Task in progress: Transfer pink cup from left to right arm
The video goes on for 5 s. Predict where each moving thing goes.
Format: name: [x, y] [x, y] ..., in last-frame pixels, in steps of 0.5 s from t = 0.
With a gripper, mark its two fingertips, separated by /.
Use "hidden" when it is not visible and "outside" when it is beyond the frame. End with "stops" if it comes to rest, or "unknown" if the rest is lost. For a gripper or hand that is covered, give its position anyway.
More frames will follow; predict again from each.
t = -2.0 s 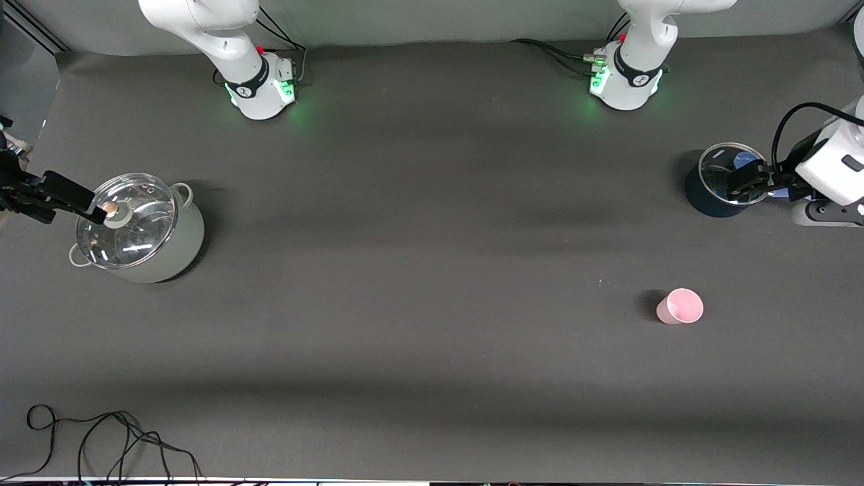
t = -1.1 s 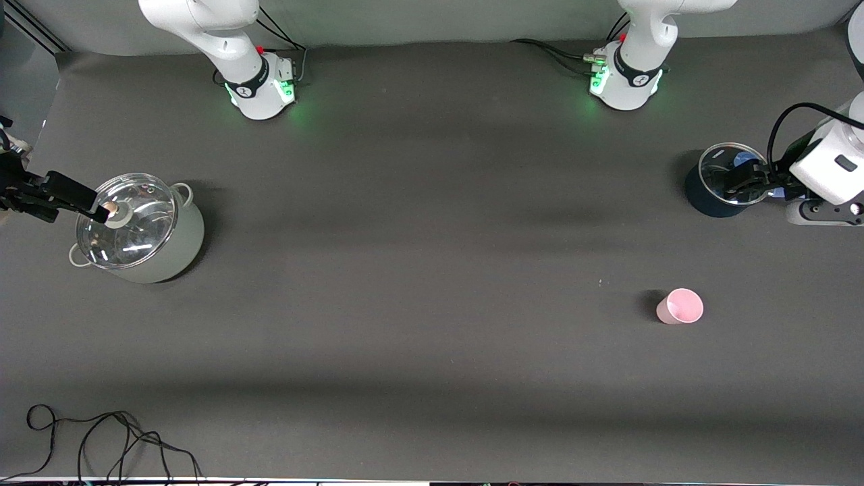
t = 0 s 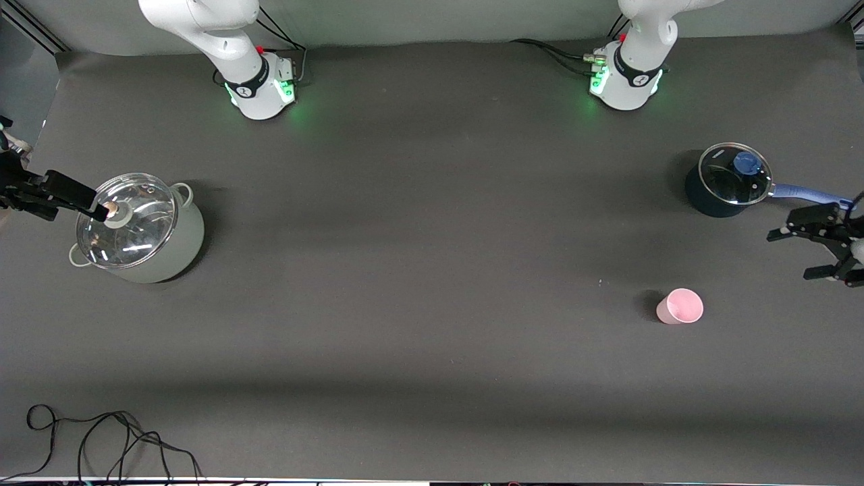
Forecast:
pink cup: [680, 306] [680, 306] [680, 306] [680, 306] [680, 306] [680, 306] [680, 309] [680, 315] [665, 330] [603, 304] [523, 257]
robot's left gripper: [770, 238]/[804, 274] [771, 253]/[787, 294] [738, 271]/[750, 310] [703, 279]/[717, 314] [683, 289]/[699, 323] [668, 295]/[685, 329] [660, 302]/[674, 329] [660, 309]/[671, 332] [644, 323]/[657, 350] [578, 292]/[591, 321] [504, 259]/[516, 289]
robot's right gripper: [57, 215]/[104, 216] [52, 215]/[99, 216] [52, 215]/[98, 216] [55, 211]/[101, 213] [60, 214]/[106, 216] [64, 216]/[109, 219] [64, 216]/[109, 219] [64, 216]/[109, 219] [59, 215]/[104, 218] [64, 211]/[108, 214] [83, 194]/[119, 214]

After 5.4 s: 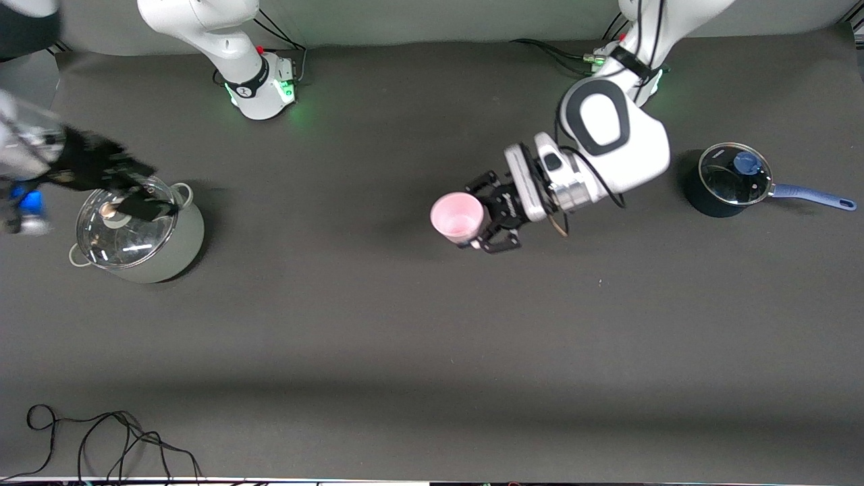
pink cup: [456, 217] [432, 197] [430, 195] [431, 196] [431, 197] [430, 196] [429, 197] [425, 198] [389, 213] [294, 207] [264, 223]
robot's left gripper: [449, 216]/[458, 247] [422, 194]/[431, 224] [423, 196]/[432, 226] [423, 196]/[432, 226] [423, 196]/[433, 226] [423, 196]/[432, 226] [421, 194]/[430, 224] [429, 193]/[444, 236] [465, 229]/[486, 273] [515, 240]/[526, 285] [588, 210]/[592, 247]
robot's right gripper: [152, 175]/[174, 210] [293, 130]/[311, 176] [371, 109]/[383, 158] [408, 123]/[419, 170] [418, 148]/[428, 194] [424, 168]/[427, 183] [426, 178]/[426, 179] [424, 178]/[425, 180] [385, 197]/[385, 198] [273, 192]/[274, 193] [146, 195]/[148, 196]

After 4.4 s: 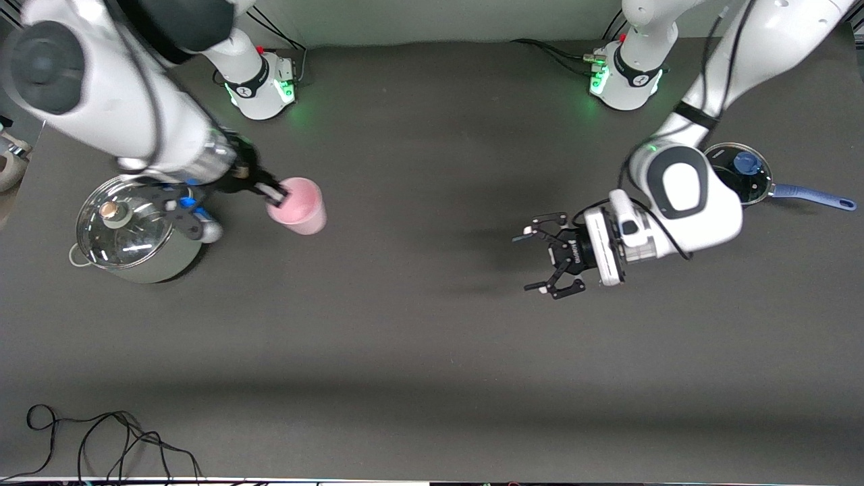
pink cup: [297, 205] [267, 222] [237, 238] [215, 252] [225, 257] [235, 262] stops
robot's left gripper: [510, 243]/[523, 288] [580, 213]/[584, 251] [657, 193]/[677, 221] [711, 194]/[756, 206] [748, 199]/[801, 204] [733, 200]/[789, 202] [731, 200]/[787, 202] [724, 204]/[780, 205] stops
robot's right gripper: [286, 192]/[287, 193] [150, 195]/[151, 195] [166, 231]/[167, 231] [205, 248]/[206, 249] [219, 255]/[220, 256] [222, 259]/[230, 260] [201, 258]/[232, 261] [135, 232]/[176, 233] [70, 196]/[118, 197] [60, 189]/[108, 192] [59, 189]/[106, 192]

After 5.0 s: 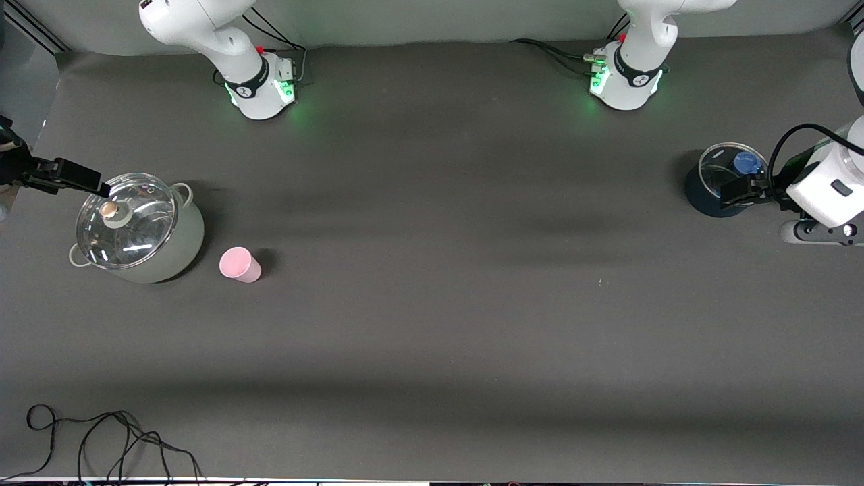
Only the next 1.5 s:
robot's right gripper: [59, 189]/[106, 192] [58, 189]/[105, 192] [55, 188]/[103, 192] [43, 200]/[92, 204]

